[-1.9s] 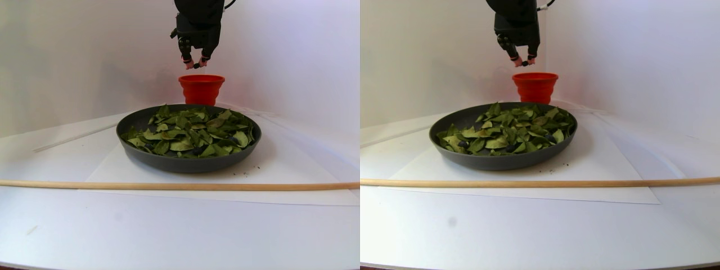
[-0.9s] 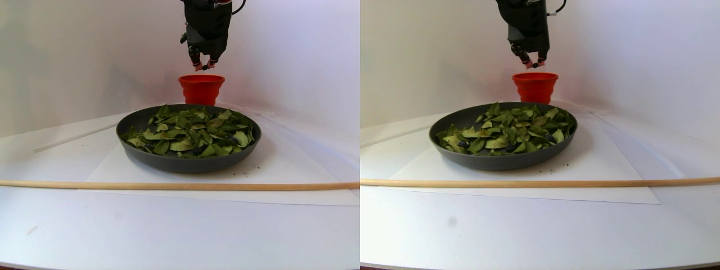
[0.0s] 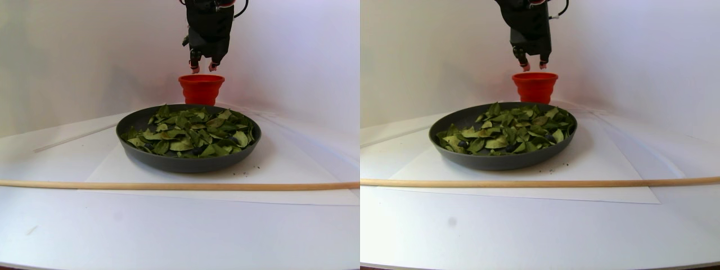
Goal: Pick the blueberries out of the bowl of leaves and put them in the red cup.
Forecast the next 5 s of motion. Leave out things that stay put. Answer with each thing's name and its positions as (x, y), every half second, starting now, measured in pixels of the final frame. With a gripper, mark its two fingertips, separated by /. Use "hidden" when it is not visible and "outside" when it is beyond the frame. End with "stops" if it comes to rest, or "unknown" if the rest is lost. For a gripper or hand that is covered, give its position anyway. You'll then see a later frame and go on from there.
gripper: (196, 72)/(213, 70) (195, 69)/(213, 66) (193, 69)/(212, 67) (191, 71)/(211, 68) (190, 72)/(209, 70) (188, 74)/(209, 72) (186, 78)/(207, 75) (183, 85)/(206, 83) (182, 97)/(209, 95) (184, 102)/(210, 99) (186, 111)/(212, 108)

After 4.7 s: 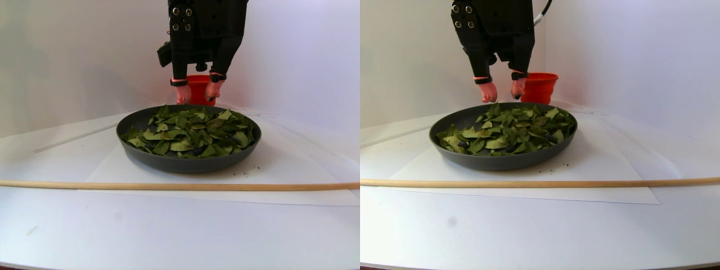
gripper: (184, 103)/(210, 100) (186, 117)/(213, 113) (188, 130)/(215, 126) (187, 140)/(213, 137) (185, 148)/(209, 145) (184, 150)/(207, 146) stops

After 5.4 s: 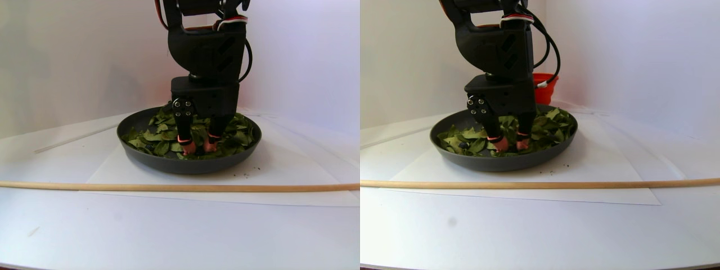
blueberry: (199, 152) (201, 152) (199, 145) (197, 139) (196, 128) (195, 117) (195, 107) (196, 97) (196, 89) (196, 76) (196, 74)
gripper: (190, 154)/(207, 152) (193, 154)/(209, 152) (191, 147)/(206, 144) (189, 139)/(204, 137) (188, 128)/(202, 126) (188, 117)/(202, 115) (188, 108)/(201, 106) (189, 98)/(201, 94) (189, 89)/(202, 87) (190, 76)/(201, 74) (190, 75)/(201, 72)

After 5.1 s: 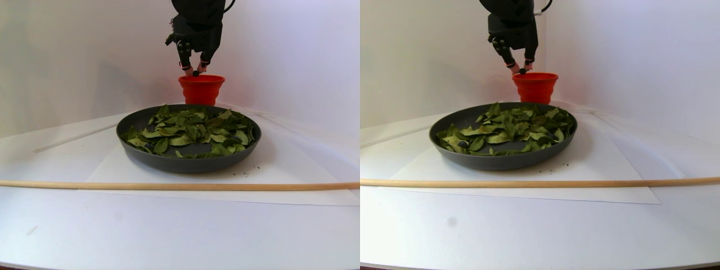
gripper: (190, 74)/(201, 72) (192, 73)/(203, 70) (196, 73)/(207, 70) (196, 72)/(207, 70) (195, 72)/(207, 70) (191, 74)/(207, 72) (189, 74)/(205, 72) (187, 73)/(204, 71) (184, 73)/(201, 71) (176, 74)/(193, 72) (169, 76)/(187, 73)

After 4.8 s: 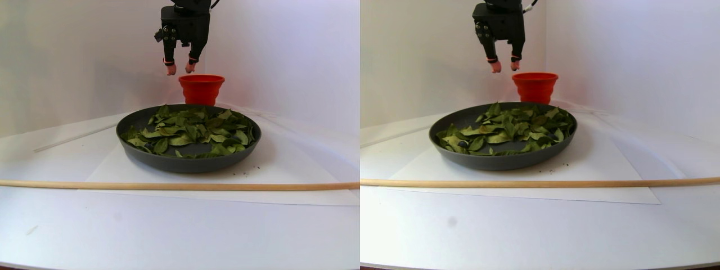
gripper: (171, 74)/(189, 72) (165, 77)/(185, 75) (161, 82)/(181, 80) (153, 86)/(174, 84) (146, 93)/(169, 91) (144, 99)/(167, 97) (142, 109)/(166, 107) (140, 119)/(164, 117) (137, 127)/(162, 125) (136, 140)/(161, 136) (137, 142)/(161, 139)

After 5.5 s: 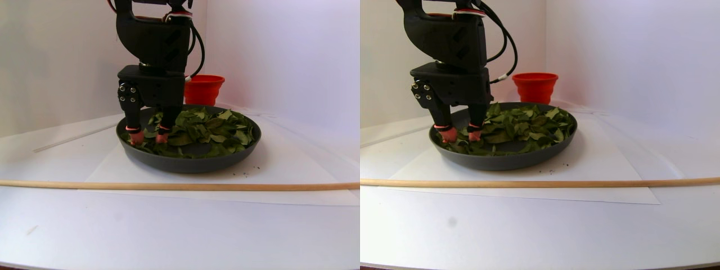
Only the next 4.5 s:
blueberry: (148, 144) (148, 145) (148, 146) hidden hidden hidden (153, 137) (159, 128) (166, 116) (173, 104)
gripper: (137, 144)/(161, 142) (138, 146)/(161, 145) (138, 149)/(162, 148) (137, 150)/(162, 148) (138, 151)/(162, 148) (142, 148)/(161, 147) (145, 140)/(161, 138) (151, 129)/(166, 127) (159, 117)/(173, 115) (166, 105)/(180, 103)

